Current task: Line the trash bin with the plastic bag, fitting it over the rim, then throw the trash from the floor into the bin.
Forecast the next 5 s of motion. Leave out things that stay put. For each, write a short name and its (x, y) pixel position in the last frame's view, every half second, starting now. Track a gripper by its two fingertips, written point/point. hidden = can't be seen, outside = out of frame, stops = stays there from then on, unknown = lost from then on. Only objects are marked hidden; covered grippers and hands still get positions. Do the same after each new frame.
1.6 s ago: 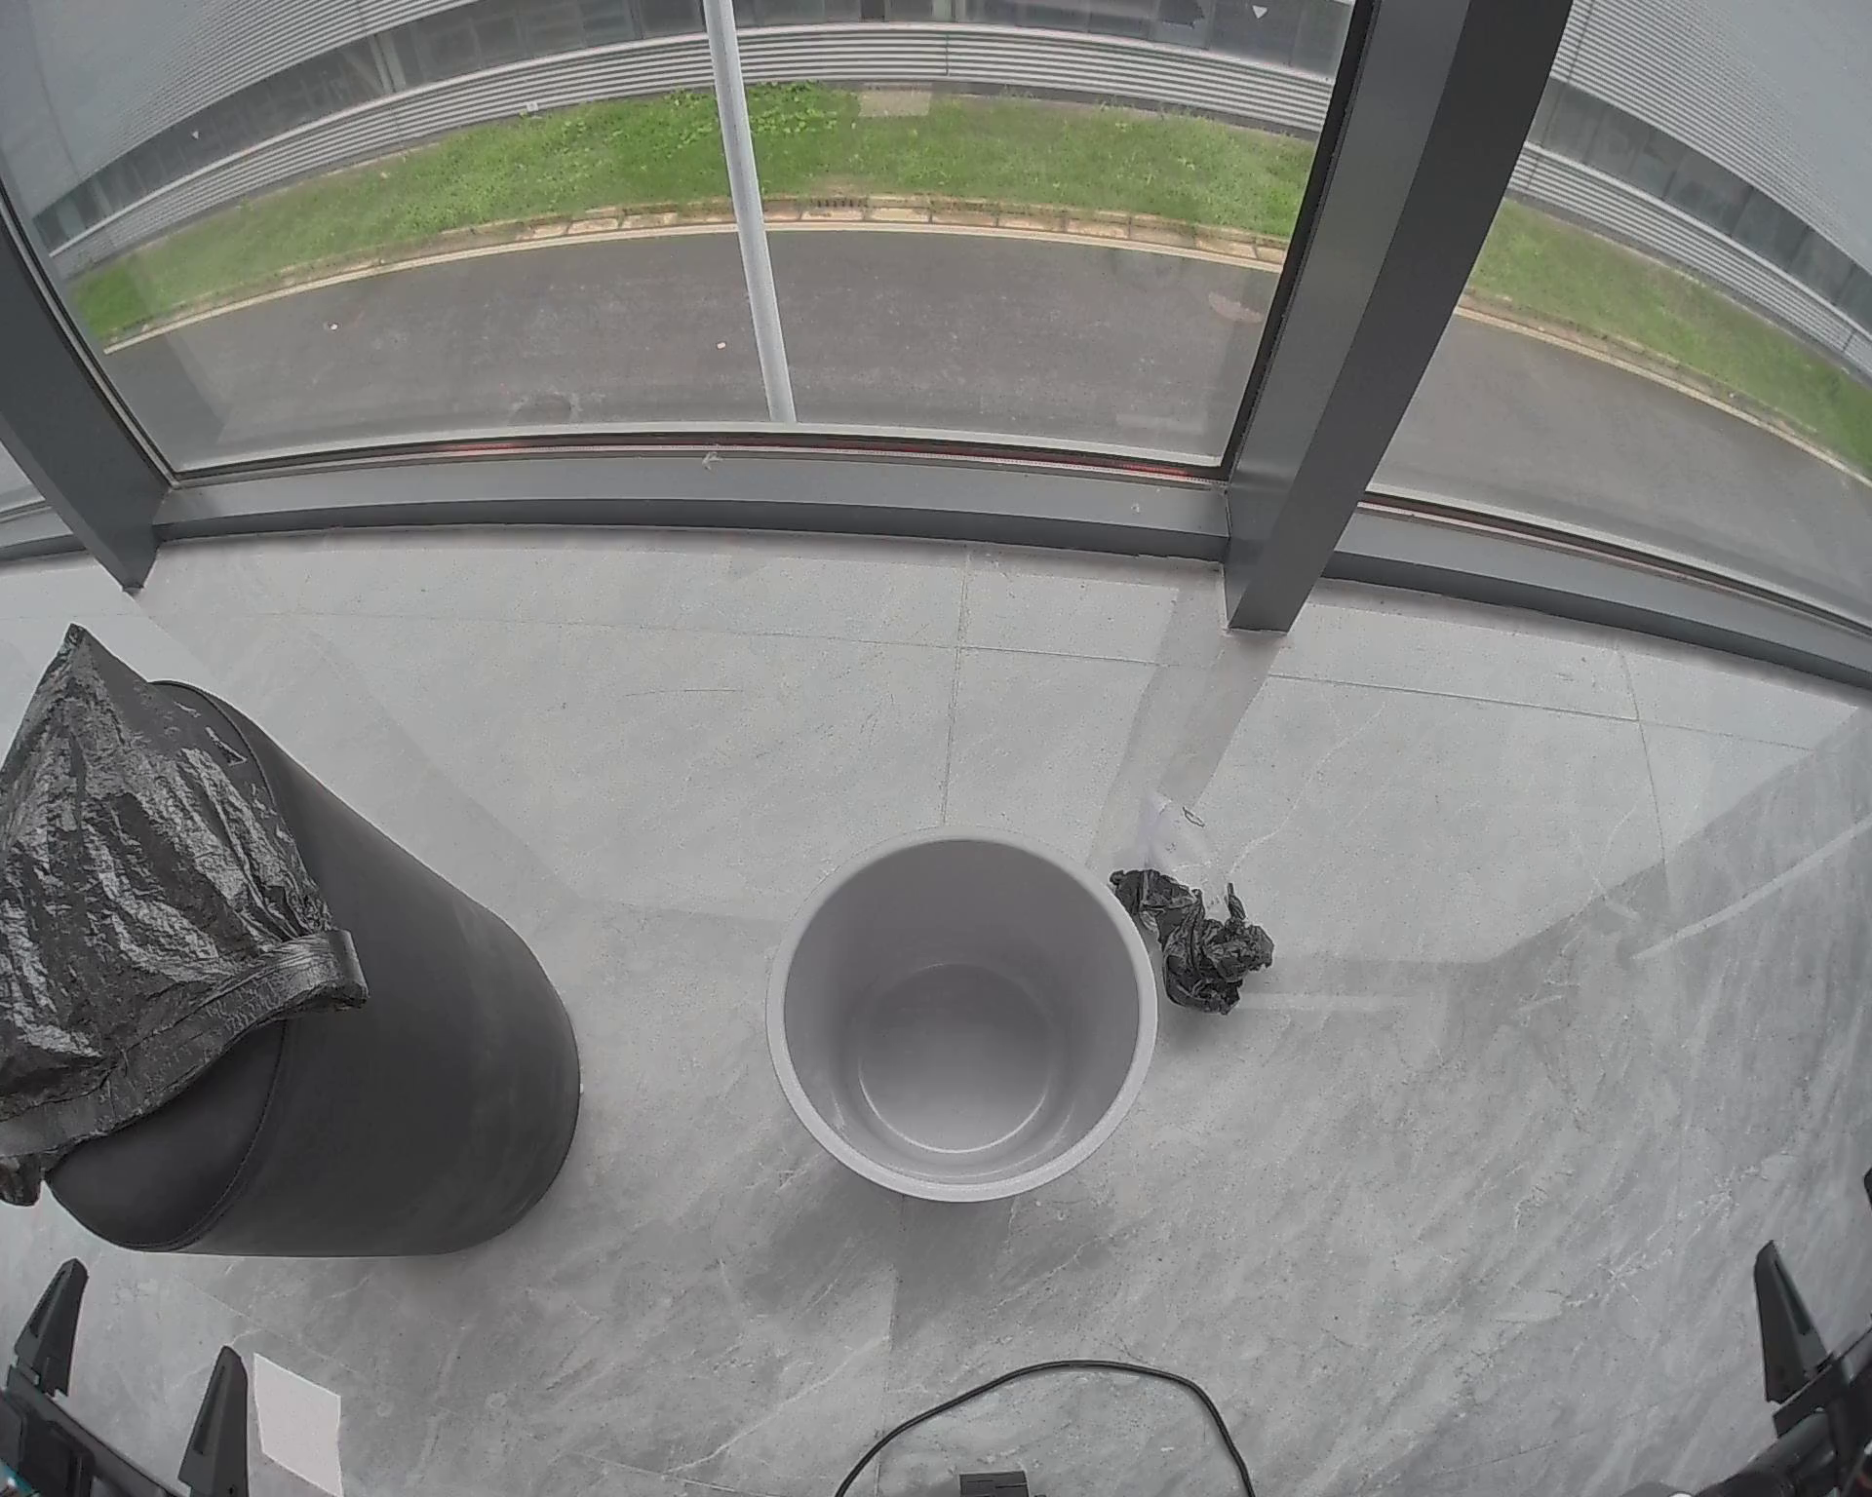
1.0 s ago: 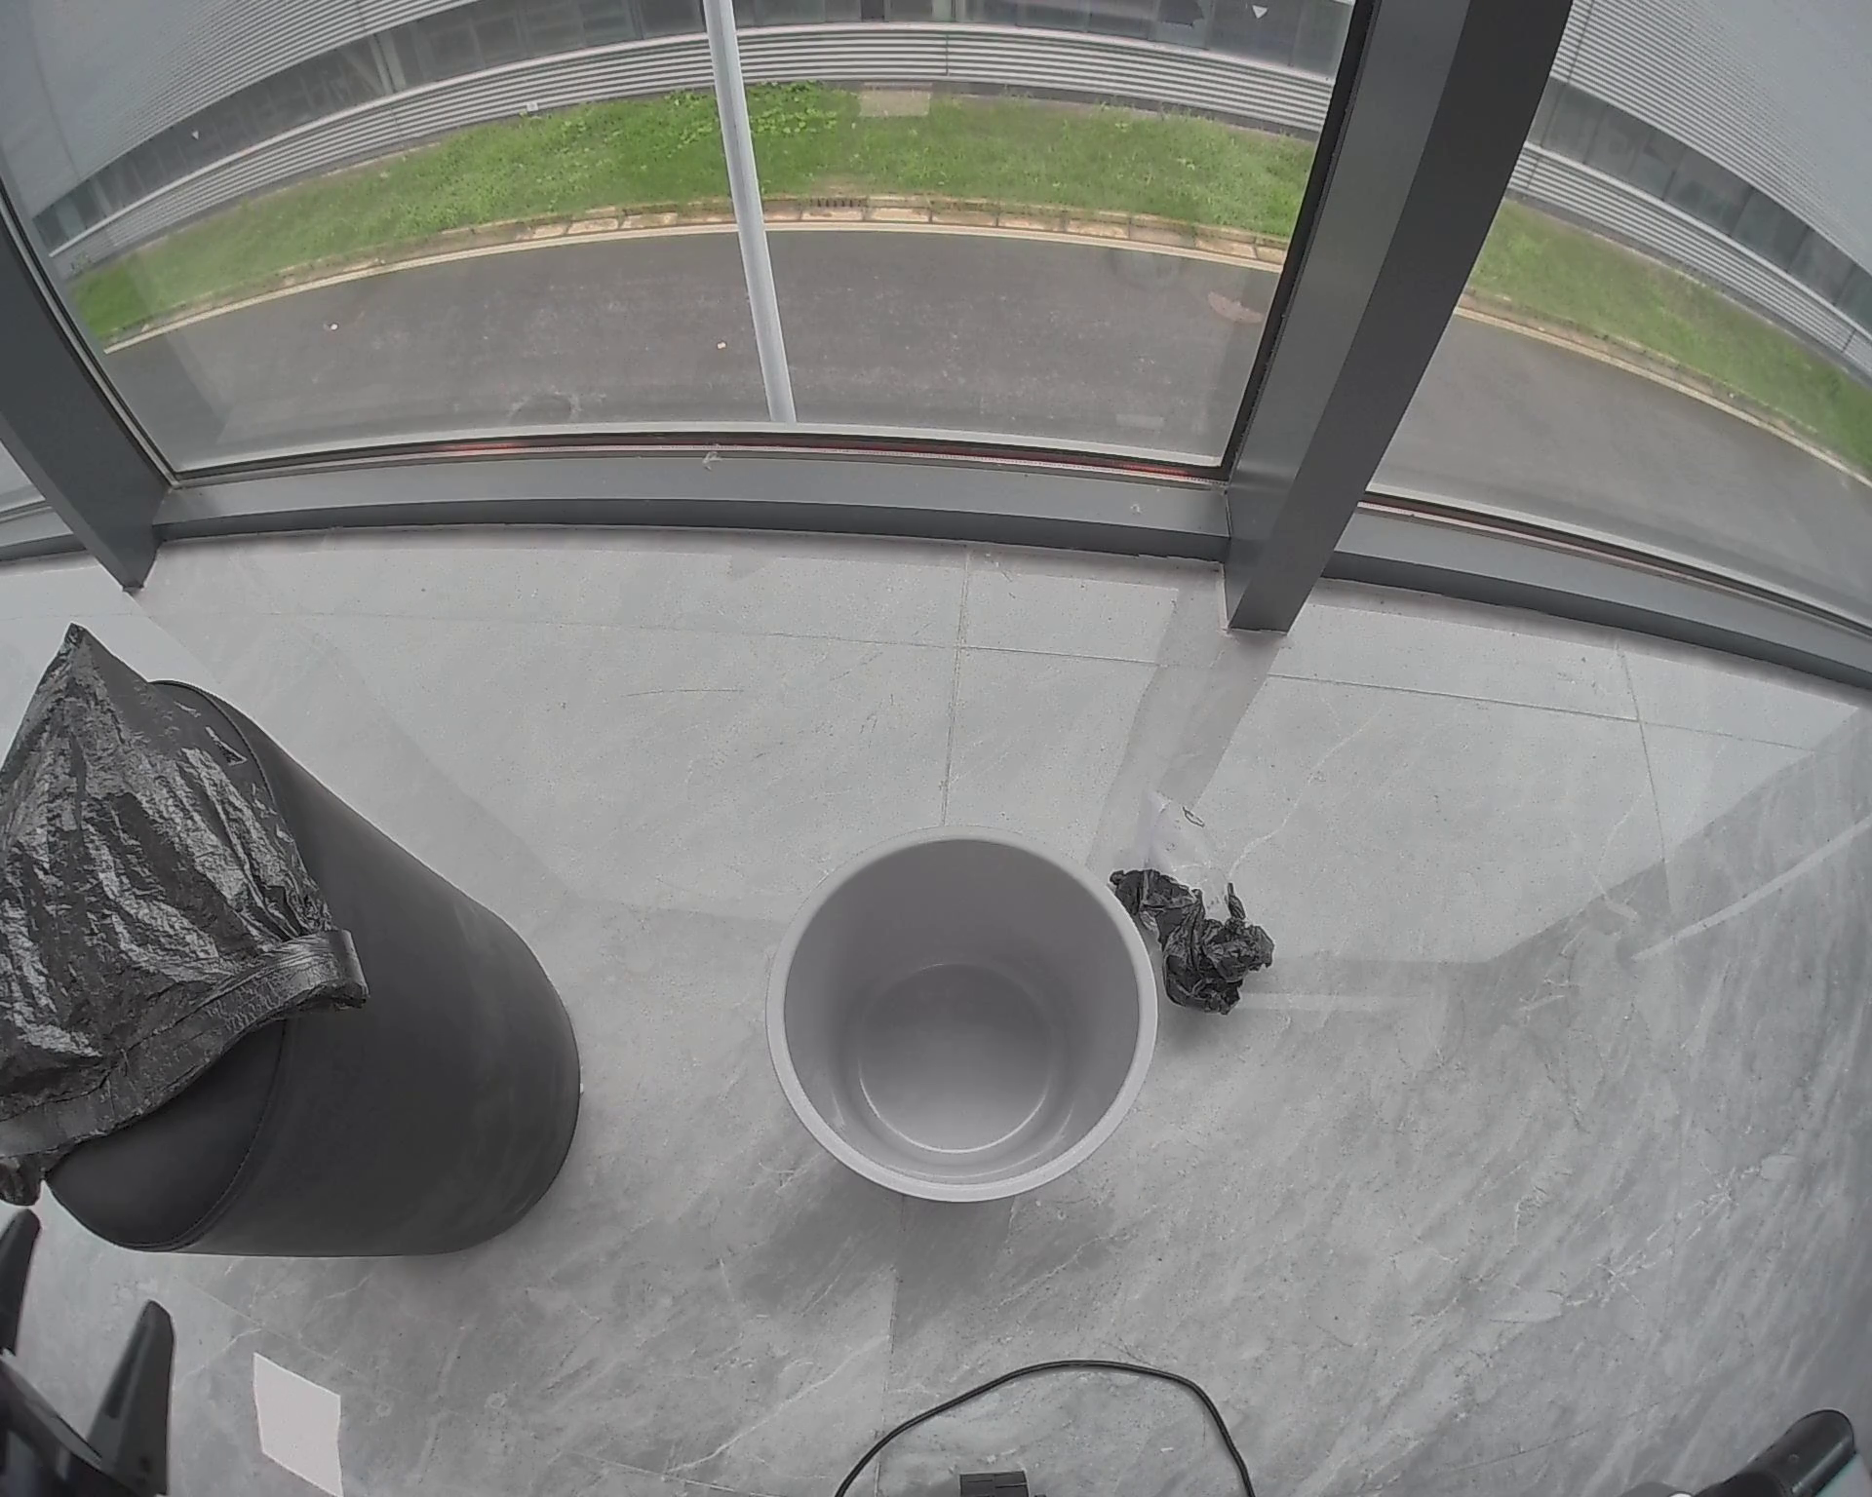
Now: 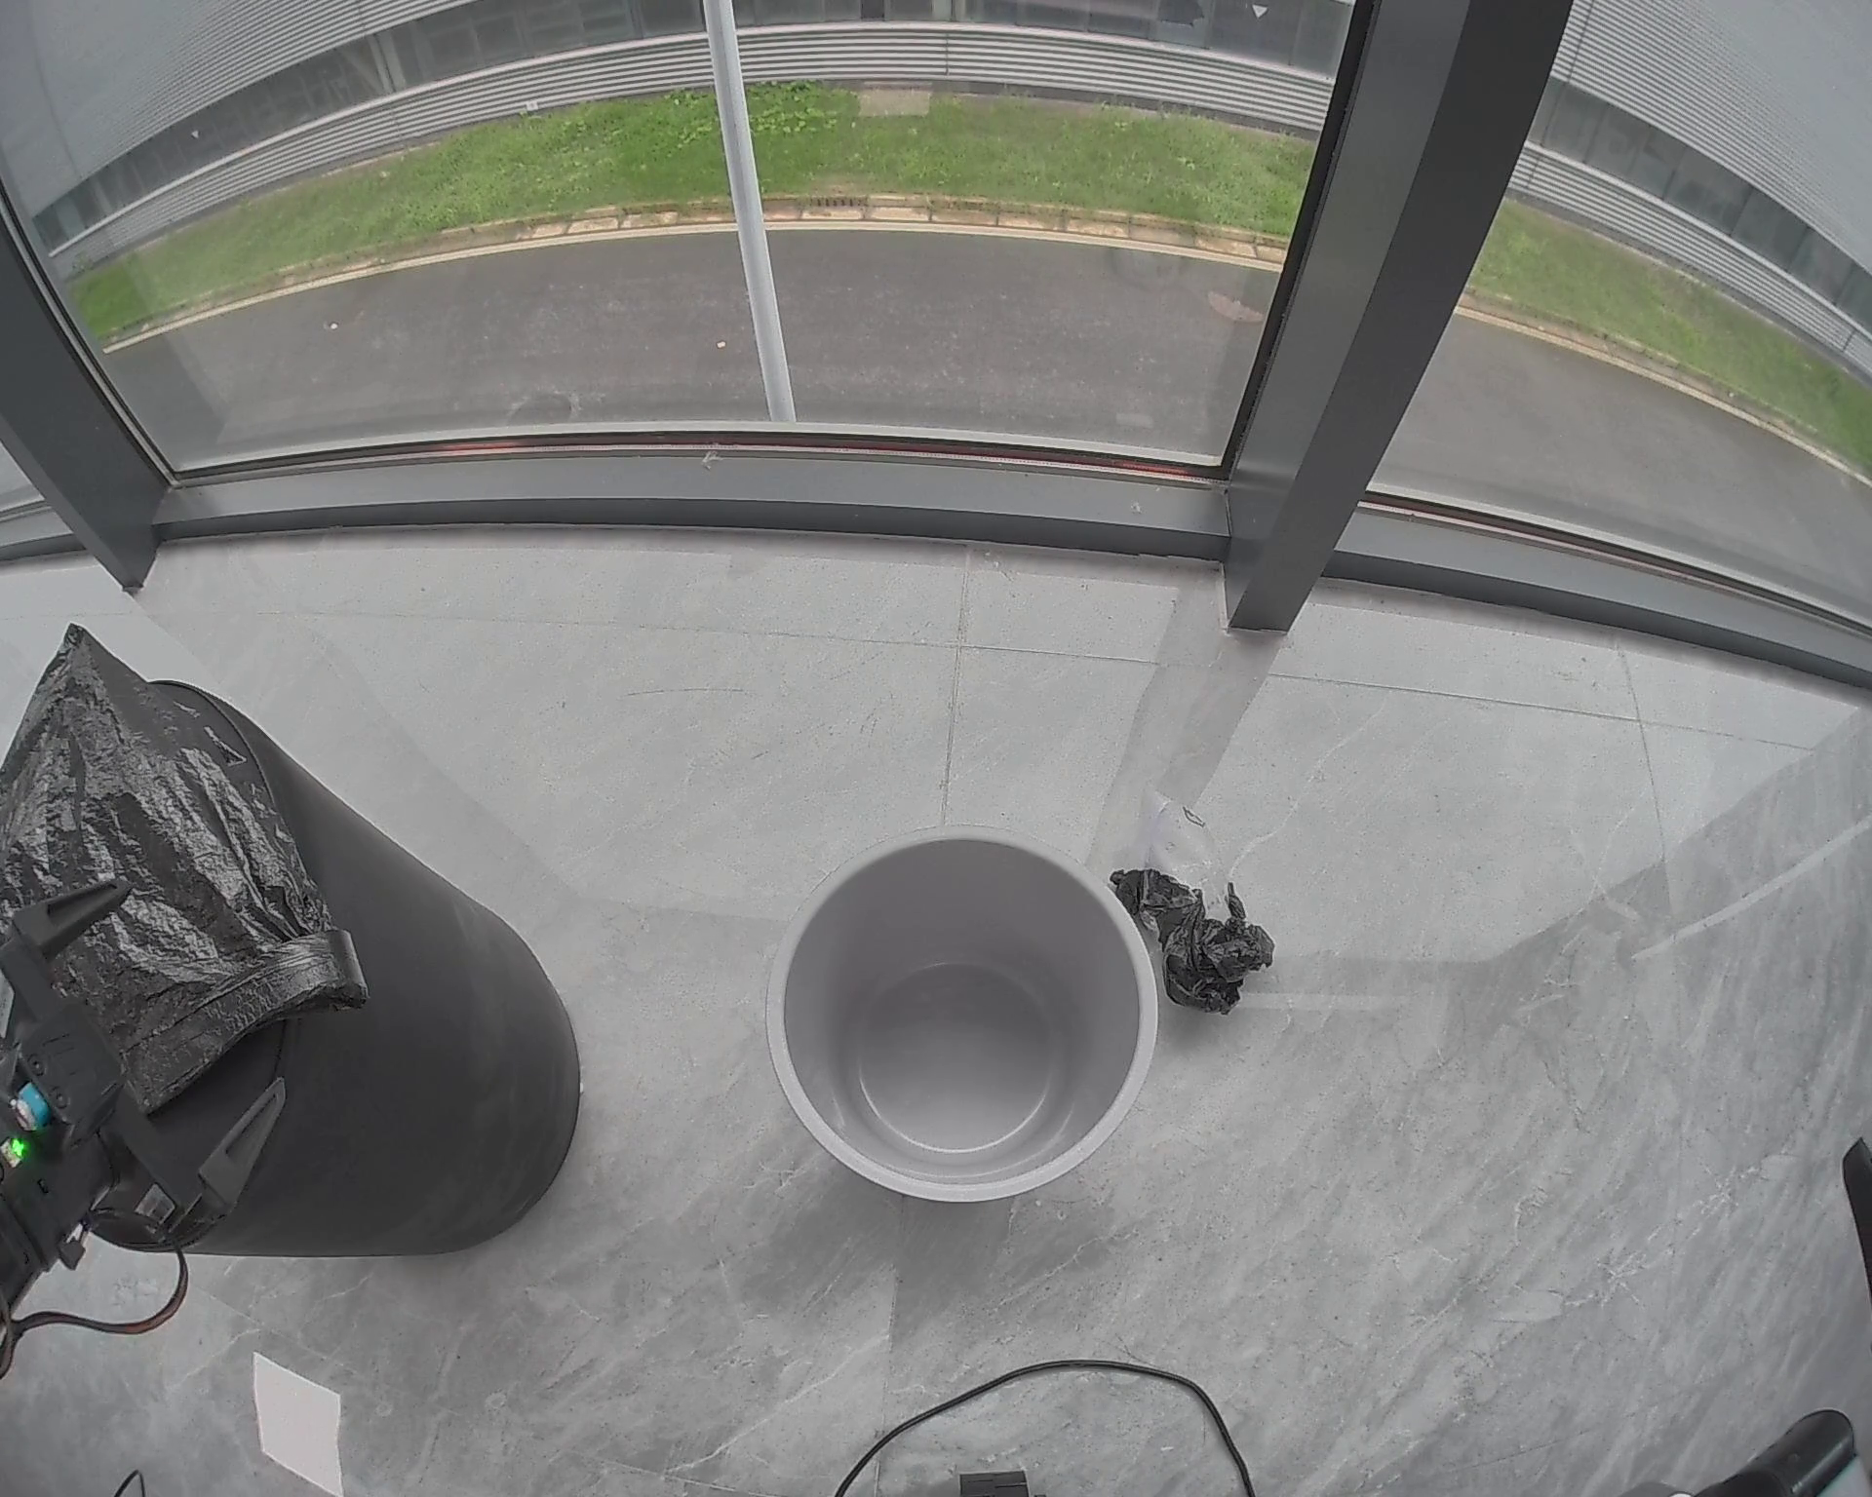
black plastic bin bag: (146, 912) (146, 912) (146, 912) (147, 910) (137, 905) (117, 892) (145, 863) (244, 842) (343, 794) (443, 728) (617, 731)
left gripper: (123, 886)/(281, 1079) (146, 835)/(302, 1026) (169, 784)/(322, 974) (195, 767)/(330, 950) (202, 789)/(282, 889) (188, 761)/(219, 784) (210, 682)/(227, 694) (311, 675)/(326, 689) (390, 587)/(404, 604) (454, 446)/(469, 465) (562, 439)/(576, 456)
right gripper: (1854, 1143)/(1870, 1094) (1851, 1160)/(1870, 1108) (1847, 1177)/(1870, 1123) (1846, 1185)/(1870, 1130) (1843, 1191)/(1870, 1134) (1847, 1161)/(1870, 1107) (1787, 1057)/(1808, 1011) (1603, 949)/(1649, 907) (1409, 956)/(1490, 899) (1207, 1037)/(1330, 954) (1003, 1126)/(1158, 1020)

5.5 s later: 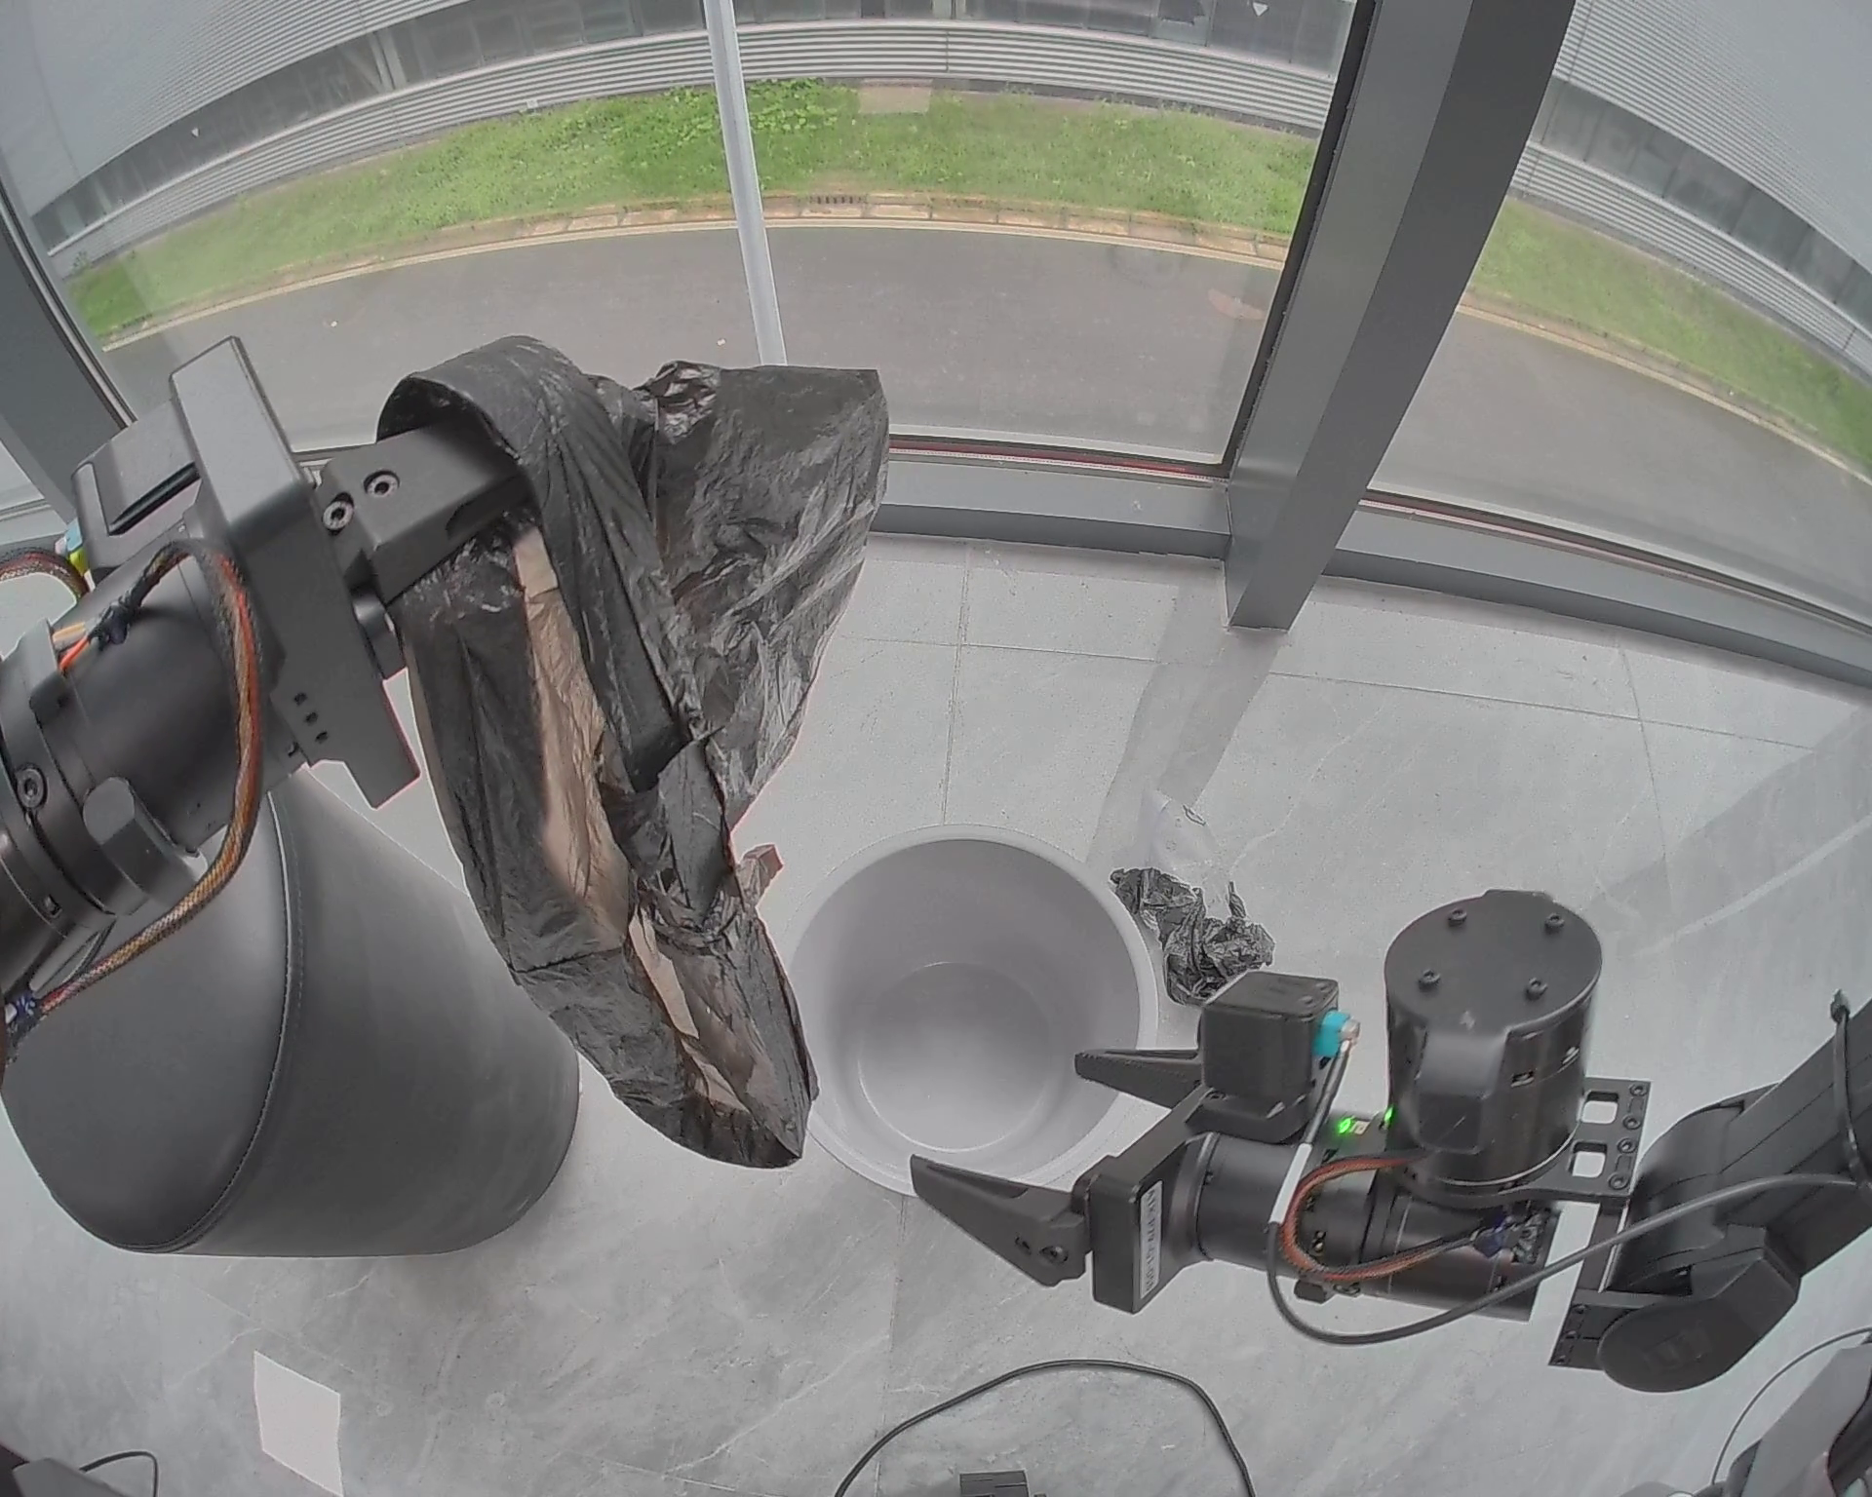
black plastic bin bag: (644, 702) (623, 658) (671, 682) (690, 699) (668, 706) (688, 752) (769, 857) (852, 963) (926, 1056) (934, 1090) (933, 1073)
left gripper: (550, 439)/(565, 459) (529, 395)/(544, 415) (561, 406)/(575, 426) (570, 415)/(585, 436) (548, 423)/(563, 443) (568, 472)/(582, 492) (649, 585)/(662, 604) (731, 715)/(742, 732) (801, 892)/(810, 906) (813, 968)/(822, 983) (819, 941)/(828, 956)
right gripper: (913, 1172)/(1076, 1061) (816, 1152)/(1000, 1053) (774, 1136)/(966, 1051) (765, 1108)/(926, 1044) (804, 1064)/(879, 1029) (853, 1049)/(875, 1032) (917, 1077)/(935, 1060) (985, 1087)/(999, 1069) (1052, 1035)/(1061, 1018) (1041, 1033)/(1050, 1016) (1007, 1027)/(1016, 1012)

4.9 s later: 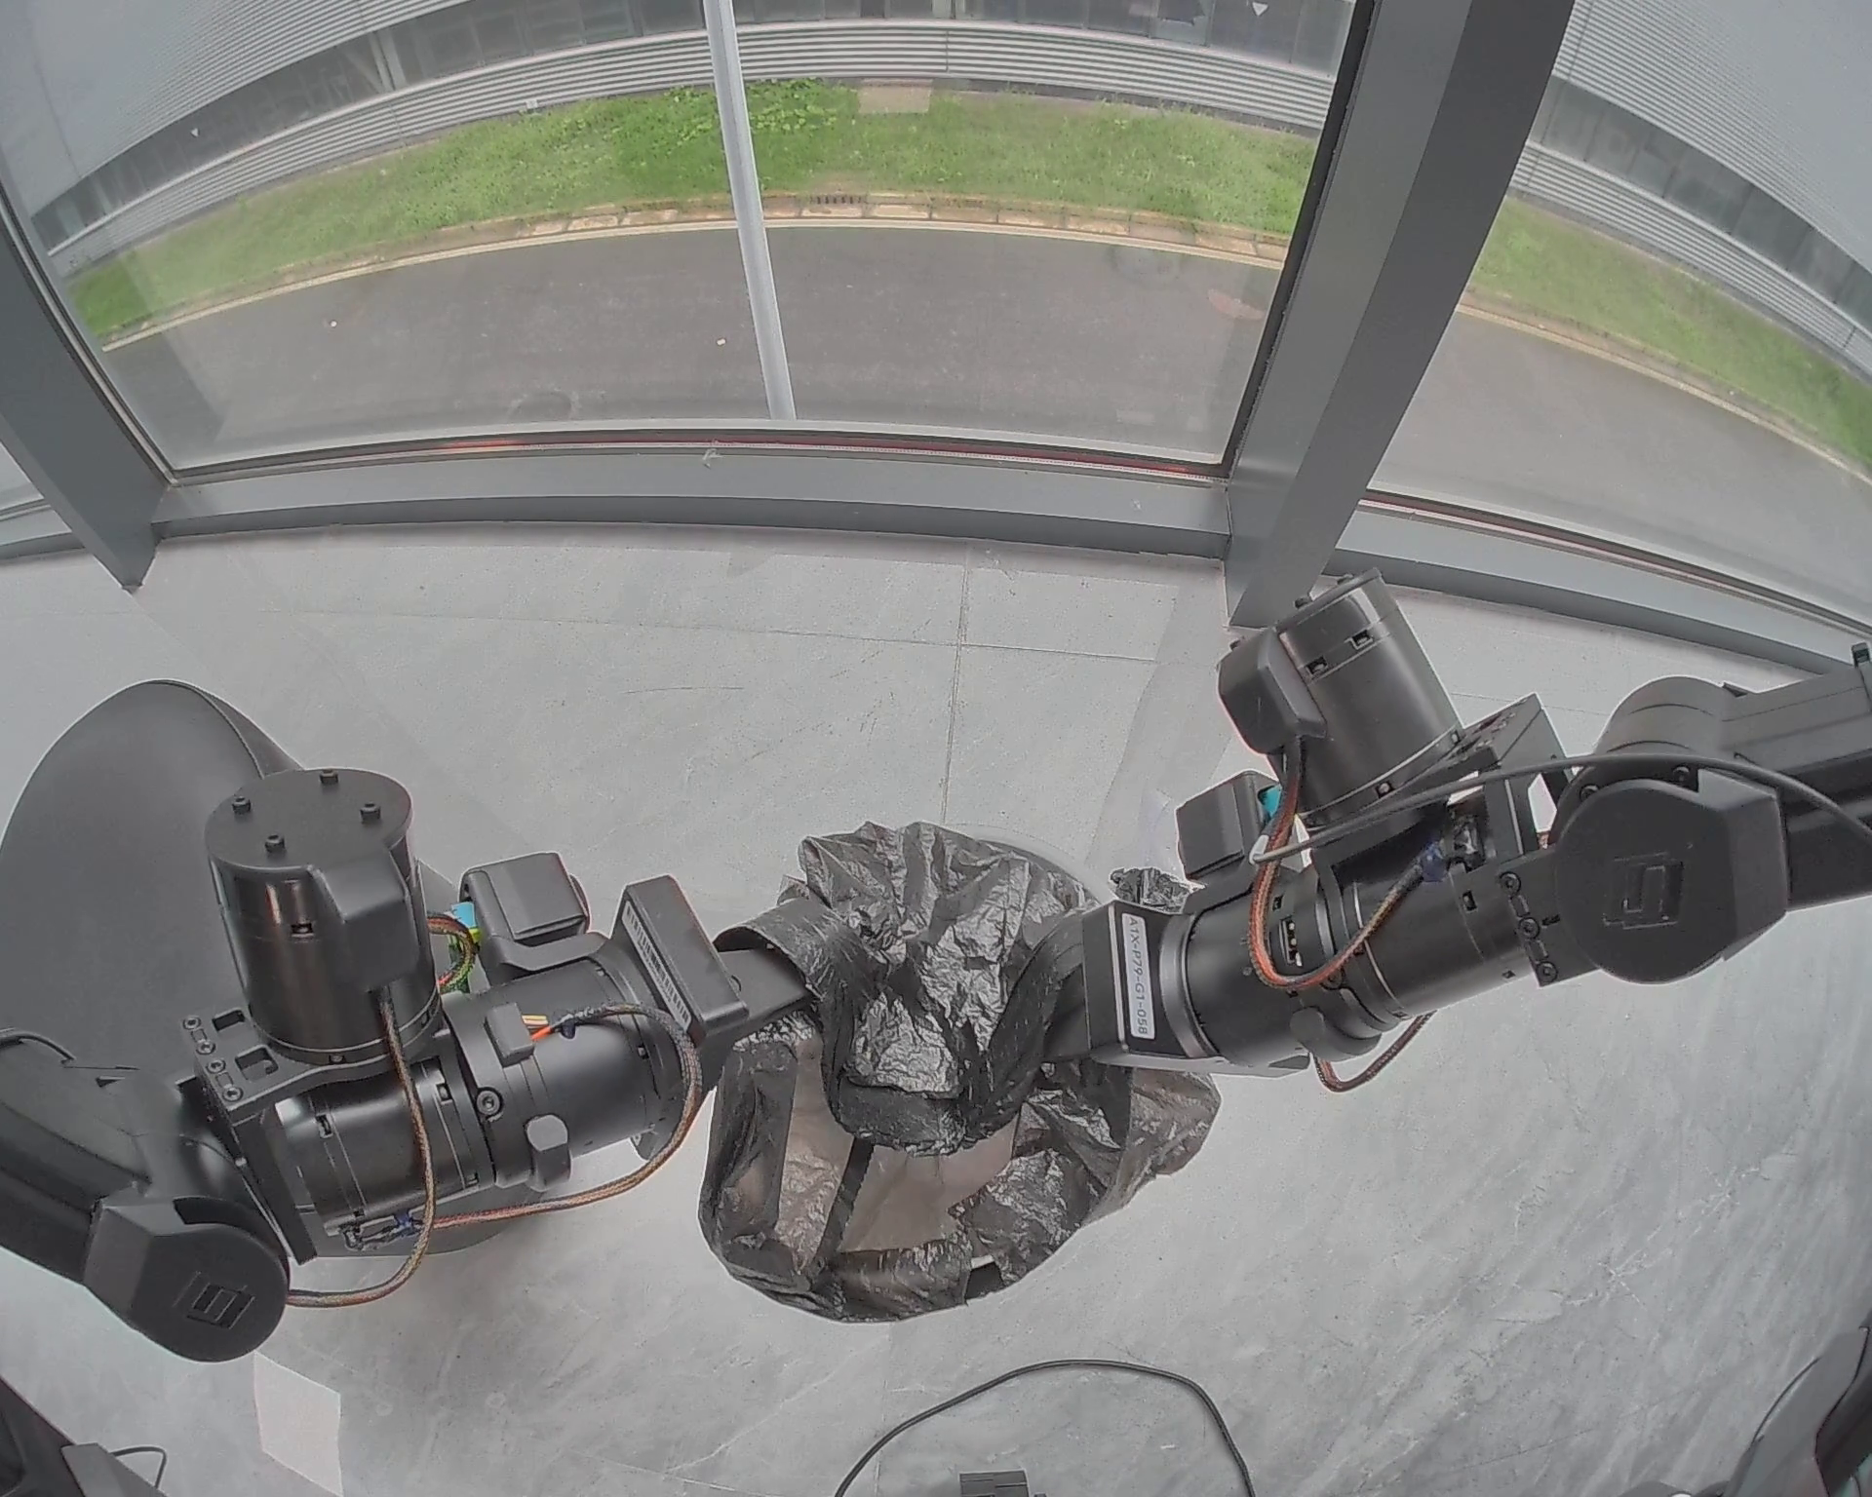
black plastic bin bag: (939, 1076) (910, 1058) (906, 1024) (904, 1007) (904, 1019) (904, 1030) (933, 1034) stops
left gripper: (825, 947)/(834, 962) (796, 918)/(804, 933) (790, 871)/(799, 883) (789, 856)/(798, 868) (795, 892)/(803, 904) (800, 928)/(809, 940) (803, 919)/(811, 930) (802, 908)/(811, 920) (781, 909)/(790, 921) (781, 939)/(790, 950) (787, 950)/(796, 961)
right gripper: (1018, 1026)/(1027, 1012) (962, 1029)/(971, 1015) (957, 974)/(964, 962) (966, 962)/(972, 950) (998, 1014)/(1004, 1001) (1029, 1066)/(1035, 1051) (1092, 1092)/(1097, 1078) (1154, 1098)/(1157, 1086) (1161, 1107)/(1164, 1095) (1159, 1115)/(1162, 1104) (1139, 1106)/(1145, 1075)

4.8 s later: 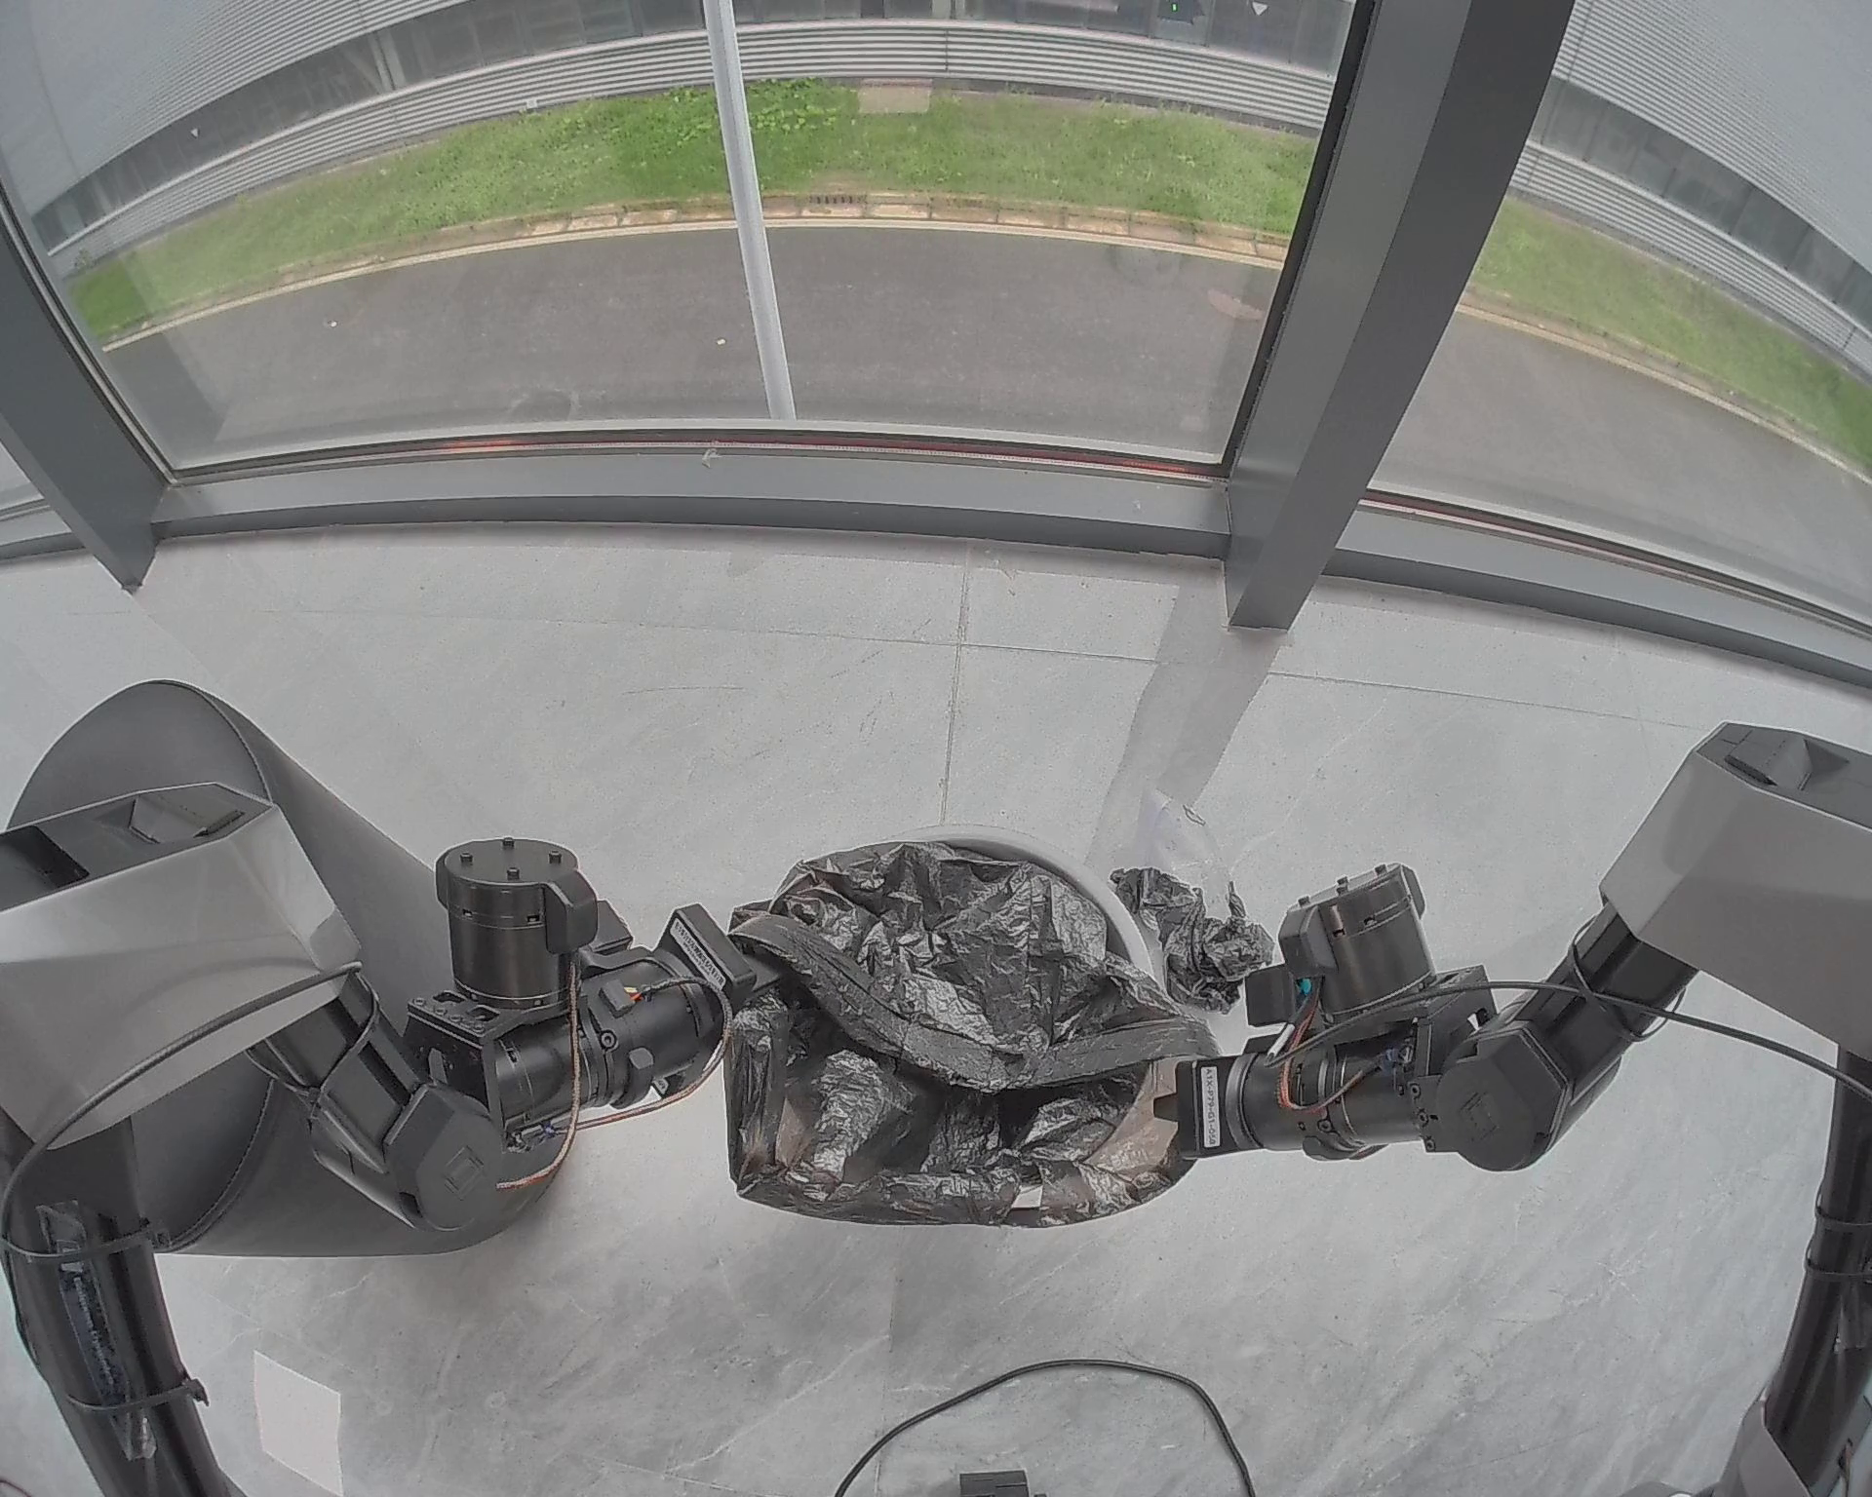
black plastic bin bag: (954, 1038) (924, 1023) (920, 1023) (920, 1020) (923, 1016) (924, 1015) (924, 1012) (921, 1012) (923, 995) (925, 979) (926, 965)
round gray trash bin: (962, 1015) (927, 1009) stops
left gripper: (787, 953)/(796, 965) (787, 944)/(796, 956) (789, 934)/(798, 946) (791, 909)/(800, 920) (791, 884)/(800, 896) (790, 877)/(799, 889) (790, 877)/(799, 889) (772, 880)/(781, 892) (779, 869)/(787, 880) (782, 855)/(791, 867) (772, 833)/(780, 843)
right gripper: (1150, 1111)/(1152, 1099) (1123, 1099)/(1135, 1038) (1052, 1030)/(1087, 963) (945, 992)/(997, 922) (857, 1017)/(916, 941) (839, 1026)/(875, 976) (857, 997)/(869, 985) (913, 918)/(924, 906) (927, 876)/(939, 864) (942, 838)/(954, 826) (960, 816)/(972, 804)

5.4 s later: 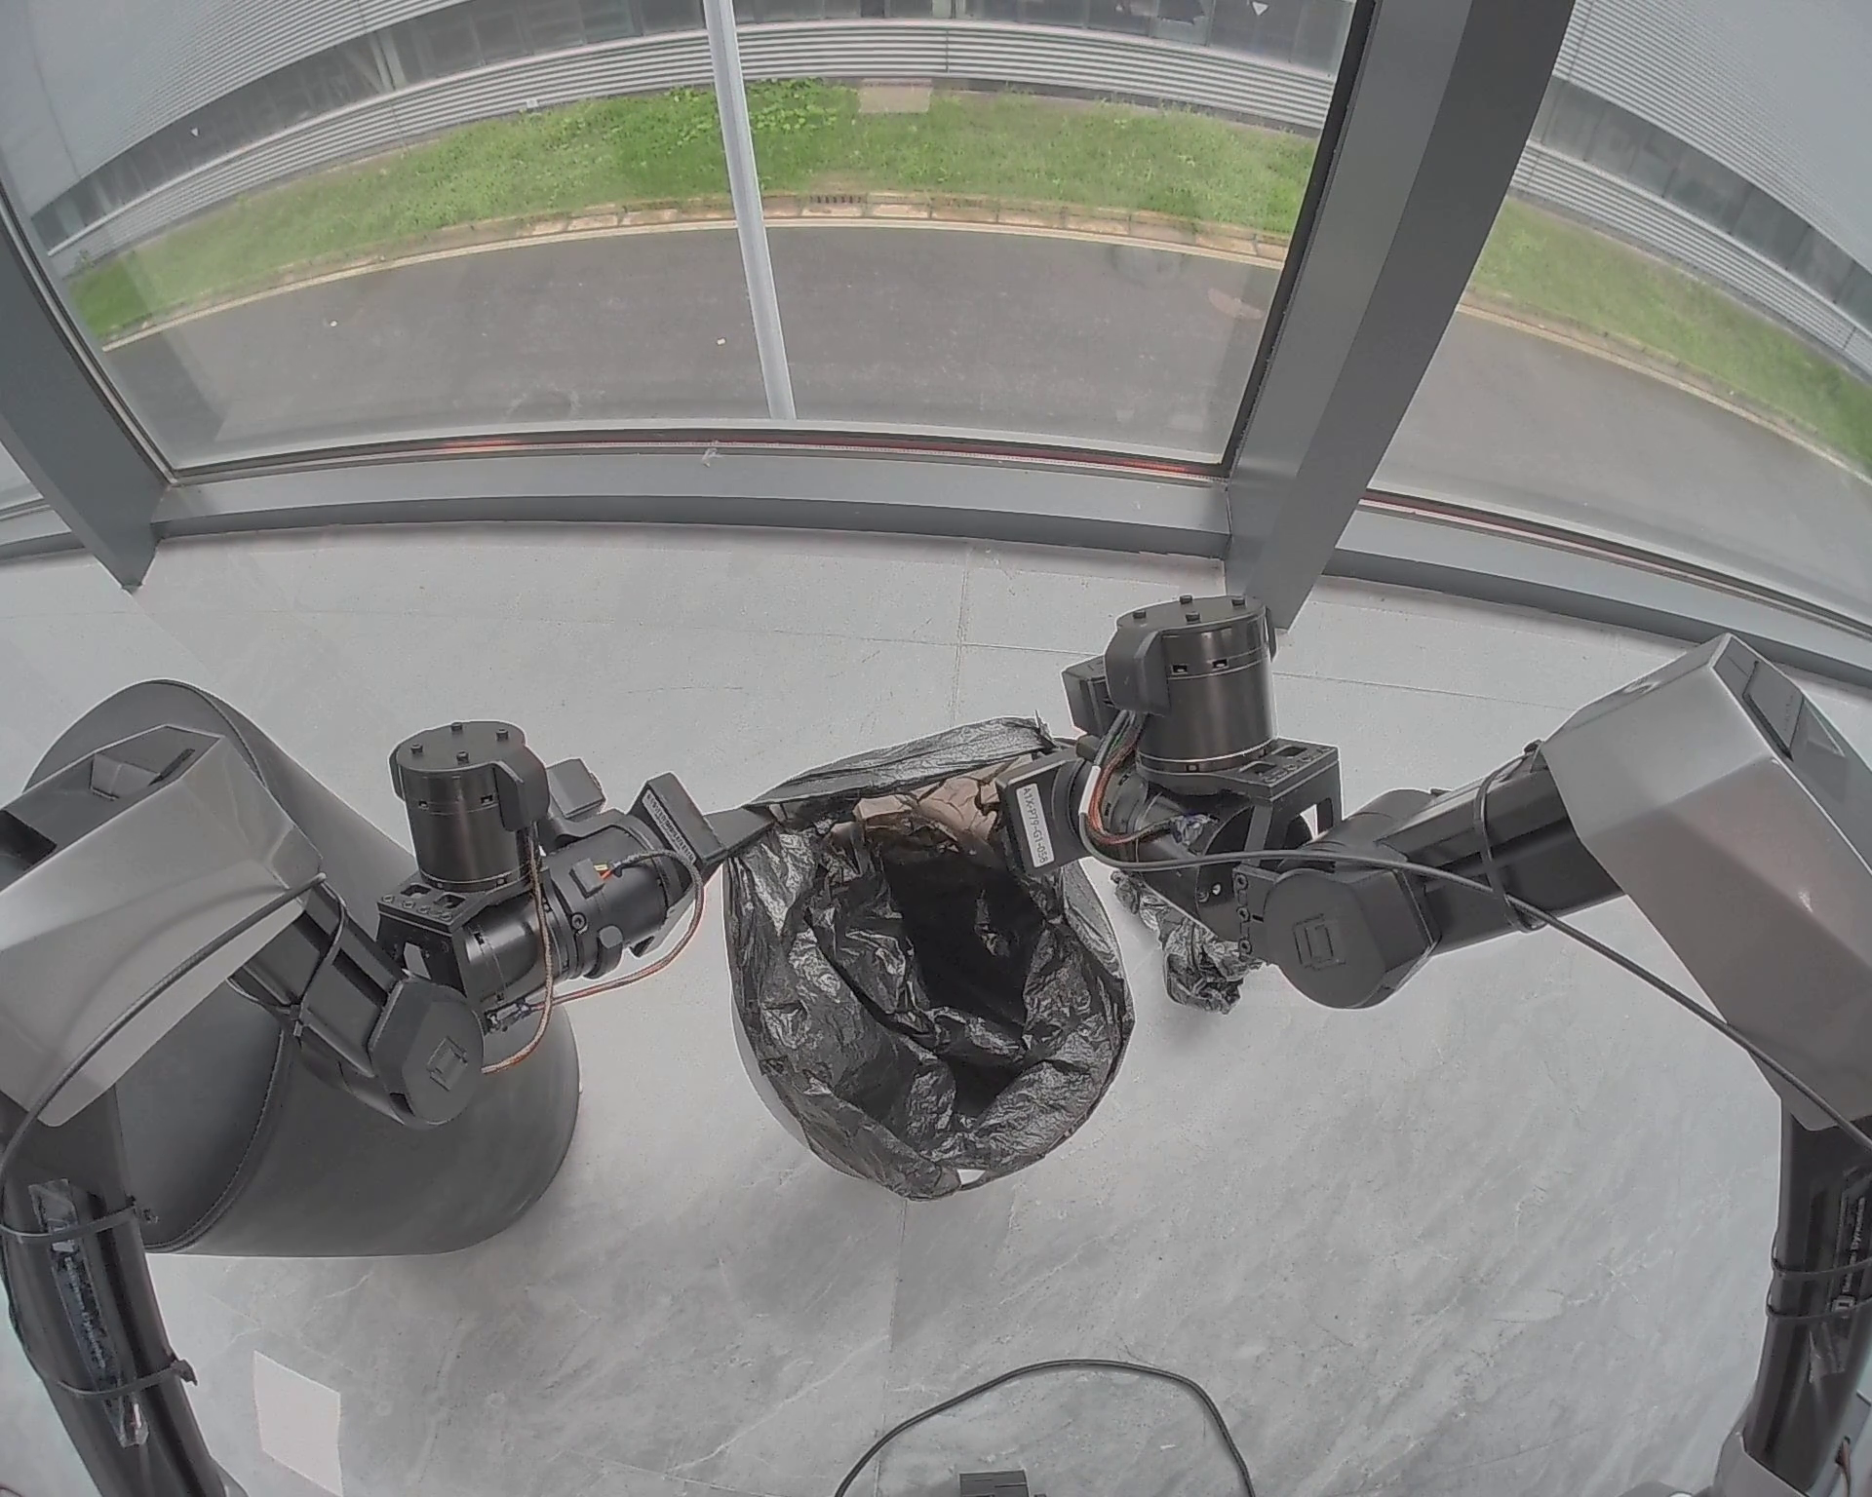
left gripper: (763, 816)/(772, 825) (759, 819)/(768, 827) (752, 816)/(761, 825) (752, 827)/(760, 836) (741, 819)/(777, 827) (725, 810)/(788, 819) (693, 825)/(763, 836) (679, 874)/(749, 889) (677, 898)/(756, 925) (674, 922)/(763, 962) (687, 956)/(782, 1008)
right gripper: (974, 798)/(986, 787) (956, 794)/(968, 782) (936, 784)/(948, 772) (935, 783)/(947, 771) (940, 770)/(978, 754) (948, 756)/(1014, 735) (965, 748)/(1038, 725) (971, 751)/(1044, 728) (1020, 749)/(1099, 724) (1069, 747)/(1153, 720) (1132, 746)/(1220, 719)

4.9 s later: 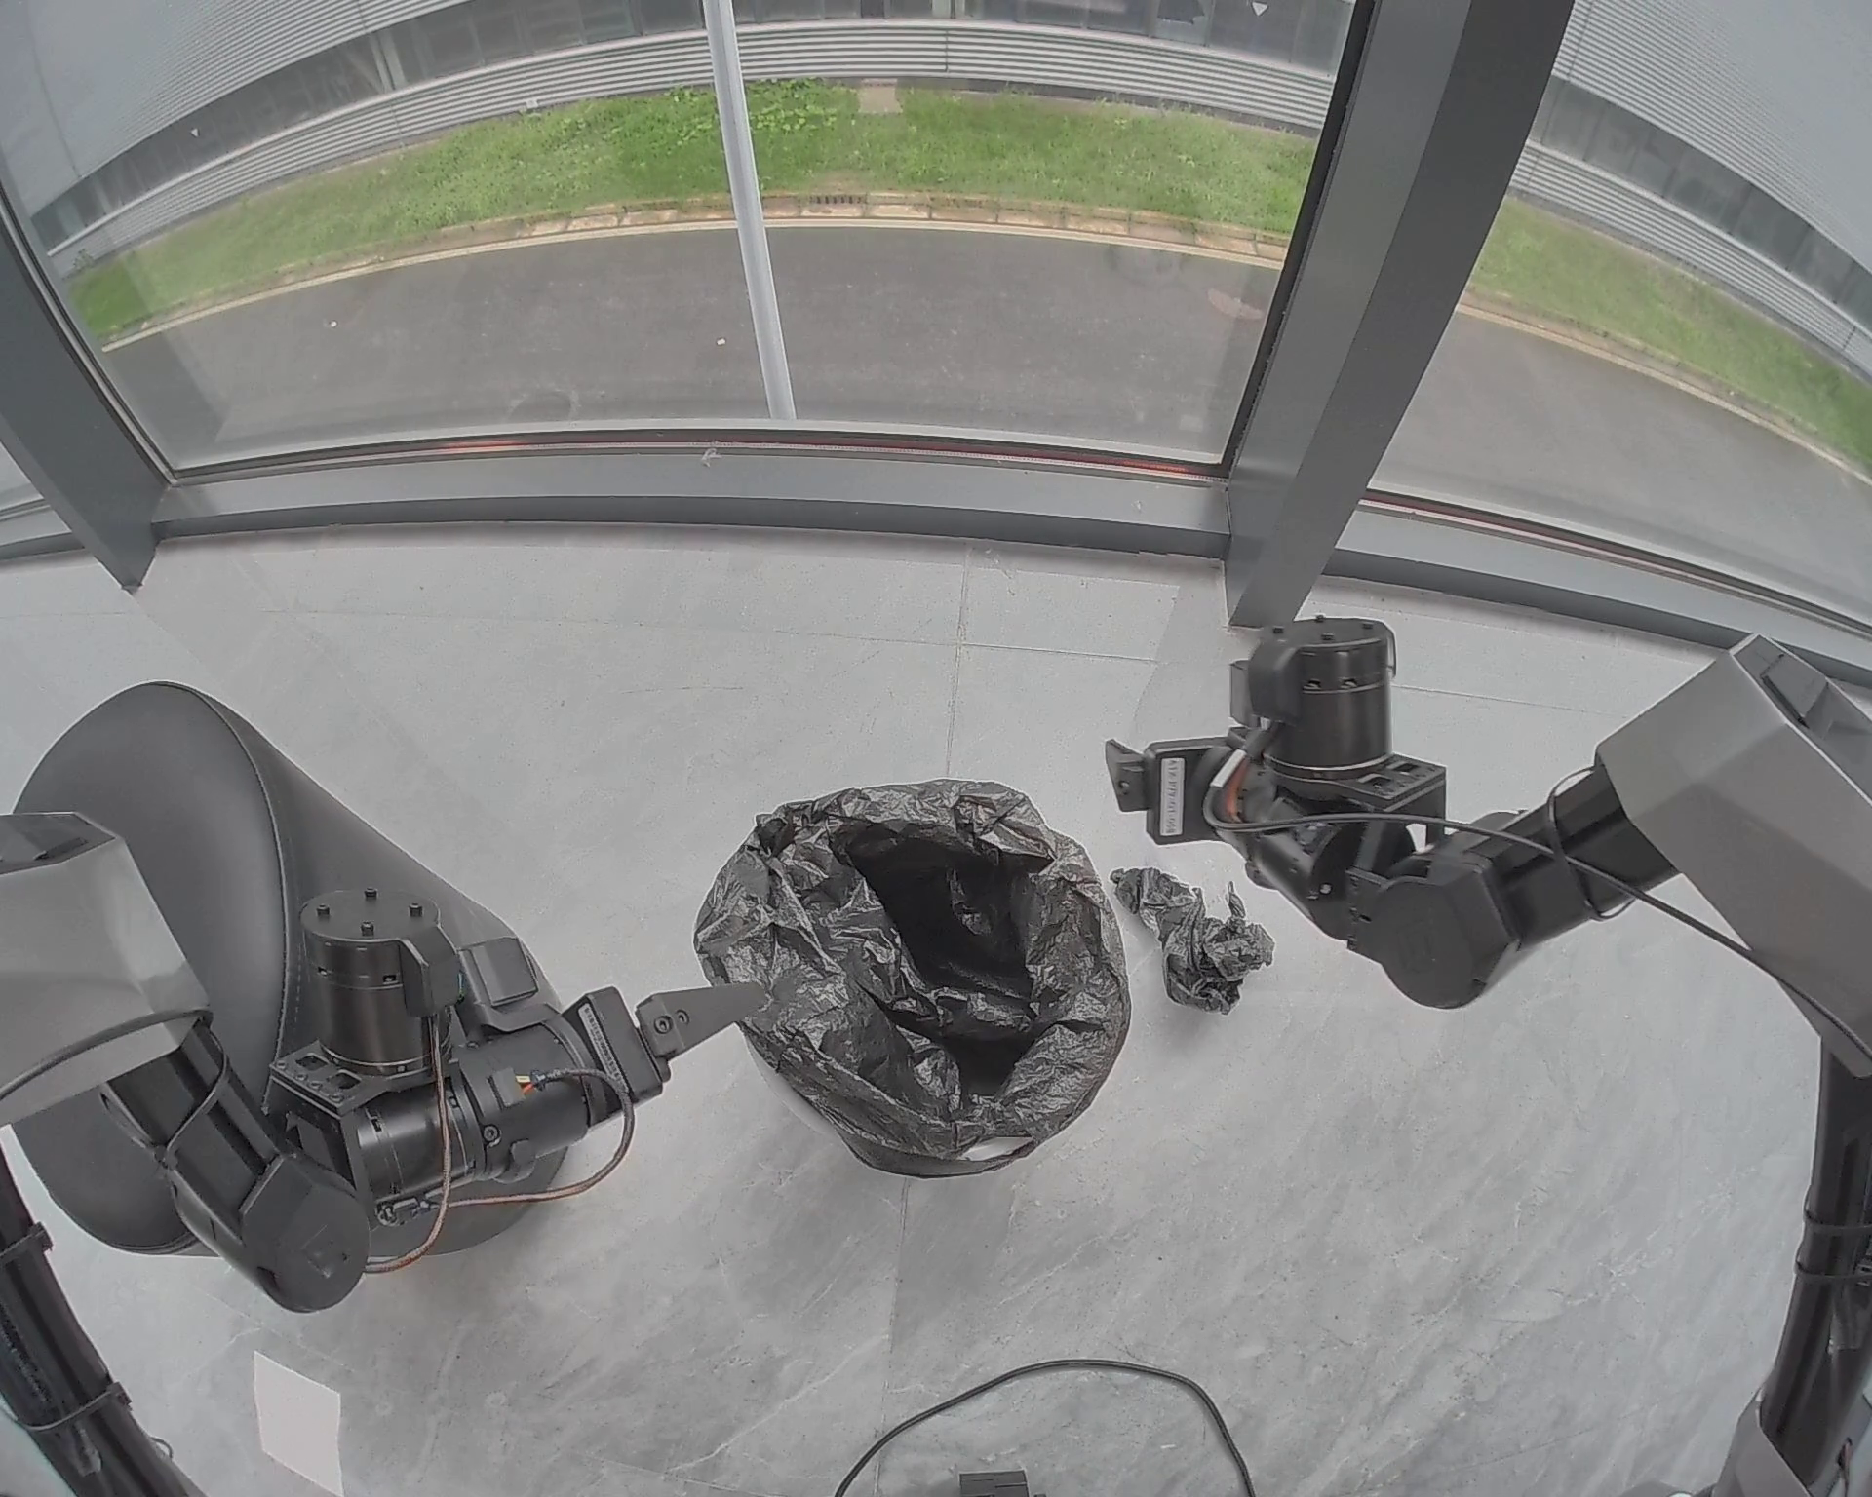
left gripper: (673, 941)/(769, 991) (744, 1016)/(831, 1077) (789, 1072)/(862, 1132) (794, 1097)/(844, 1139) (798, 1122)/(827, 1147) (782, 1129)/(811, 1153) (735, 1107)/(798, 1157) (803, 1052)/(887, 1113) (892, 981)/(972, 1037) (934, 950)/(1009, 1009) (954, 953)/(1021, 1015)
right gripper: (1109, 746)/(1196, 716) (1227, 747)/(1315, 731) (1299, 748)/(1387, 740) (1300, 748)/(1388, 741) (1301, 748)/(1389, 742) (1302, 748)/(1389, 743) (1302, 748)/(1389, 743) (1300, 747)/(1387, 746) (1297, 757)/(1382, 757) stops

